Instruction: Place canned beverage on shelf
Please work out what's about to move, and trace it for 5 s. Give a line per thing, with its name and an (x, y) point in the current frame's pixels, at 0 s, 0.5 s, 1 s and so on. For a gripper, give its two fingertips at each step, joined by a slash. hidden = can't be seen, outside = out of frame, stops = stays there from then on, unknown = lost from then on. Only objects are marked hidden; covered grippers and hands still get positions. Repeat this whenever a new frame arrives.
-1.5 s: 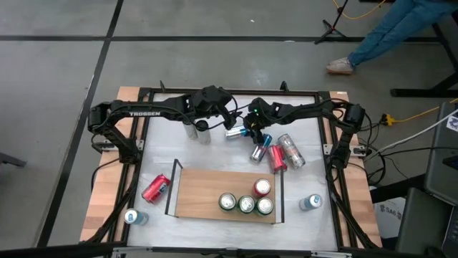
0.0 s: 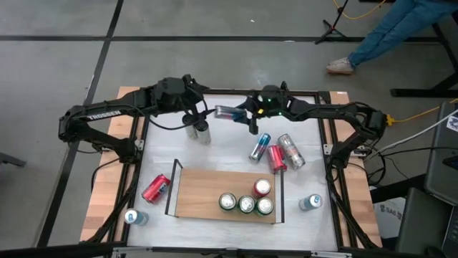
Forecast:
blue and silver can: (230, 113) (228, 112) (226, 111) (224, 110) (224, 111) (224, 112) (224, 112) (224, 112) (224, 113) (223, 116) (222, 122)
robot's left gripper: (210, 89)/(216, 108) (209, 95)/(214, 114) (211, 99)/(215, 118) (217, 100)/(221, 119) (218, 102)/(221, 120) (218, 105)/(221, 117) (219, 106)/(221, 117) (219, 106)/(221, 116) (219, 107)/(221, 117) (217, 108)/(219, 118) (217, 115)/(219, 125)
robot's right gripper: (234, 119)/(235, 109) (230, 118)/(230, 107) (226, 118)/(227, 107) (226, 117)/(226, 106) (226, 117)/(226, 106) (226, 117)/(226, 106) (226, 118)/(227, 107) (226, 119)/(227, 105) (228, 124)/(229, 107) (239, 124)/(241, 107) (256, 117)/(260, 100)

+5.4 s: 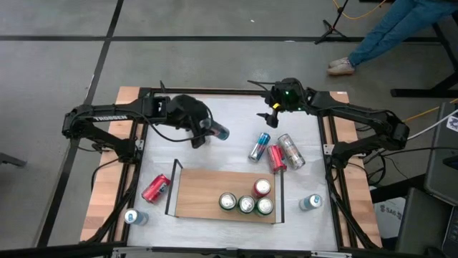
blue and silver can: (216, 129) (206, 136) (199, 143) (195, 154) (190, 172) (187, 188) (184, 197) stops
robot's left gripper: (211, 121)/(214, 131) (201, 128)/(204, 137) (194, 134)/(197, 142) (191, 142)/(194, 151) (188, 162)/(191, 171) (186, 177)/(188, 187) (182, 185)/(185, 196) (181, 191)/(183, 202) (180, 191)/(182, 203) (182, 188)/(184, 201) (183, 187)/(184, 200)

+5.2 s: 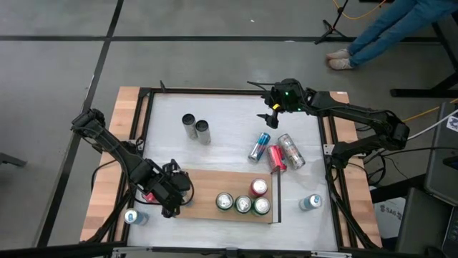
robot's left gripper: (183, 187)/(184, 200) (183, 187)/(184, 200) (184, 186)/(185, 201) (185, 189)/(186, 204) (193, 186)/(194, 202) (204, 165)/(205, 181) (204, 167)/(203, 182) (203, 169)/(200, 184) (199, 177)/(195, 192) (194, 181)/(190, 195) (191, 183)/(187, 197)

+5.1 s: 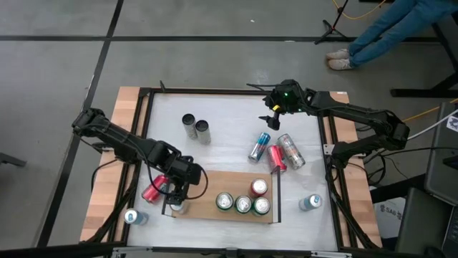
robot's left gripper: (191, 182)/(188, 197) (193, 171)/(192, 186) (173, 164)/(178, 177) (152, 184)/(163, 195) (133, 199)/(149, 205) (128, 208)/(144, 214) (121, 210)/(137, 217) (123, 213)/(138, 220) (125, 213)/(140, 220) (128, 215)/(141, 222) (129, 217)/(142, 224)

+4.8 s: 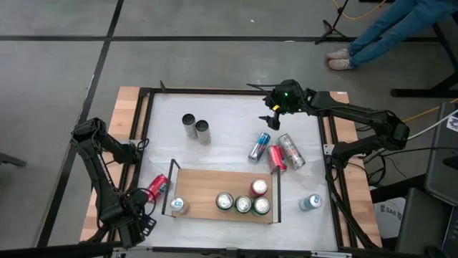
blue and silver can: hidden hidden hidden hidden hidden hidden hidden hidden hidden (161, 156) (173, 135)
red soda can: (155, 188) (155, 188) (155, 188) (155, 188) (155, 188) (155, 188) (154, 186) (152, 182) (150, 179) stops
robot's left gripper: (128, 215)/(142, 223) (129, 218)/(143, 226) (129, 219)/(144, 226) (129, 220)/(144, 225) (129, 220)/(143, 225) (132, 220)/(143, 224) (133, 214)/(143, 220) (128, 195)/(137, 201) (137, 171)/(147, 175) (148, 156)/(158, 158) (160, 136)/(169, 138)

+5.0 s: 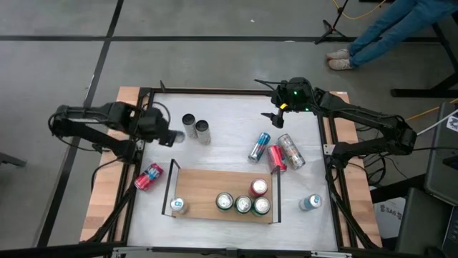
blue and silver can: (173, 135) (186, 153) (188, 158) (190, 164) (191, 169) (192, 169) stops
robot's left gripper: (160, 136)/(169, 138) (174, 147)/(181, 152) (182, 155)/(188, 161) (179, 163)/(184, 171) (180, 161)/(186, 169) (181, 162)/(187, 170) (182, 162)/(188, 170) (182, 161)/(189, 170) (183, 163)/(189, 172) (185, 162)/(192, 171) (187, 159)/(194, 168)

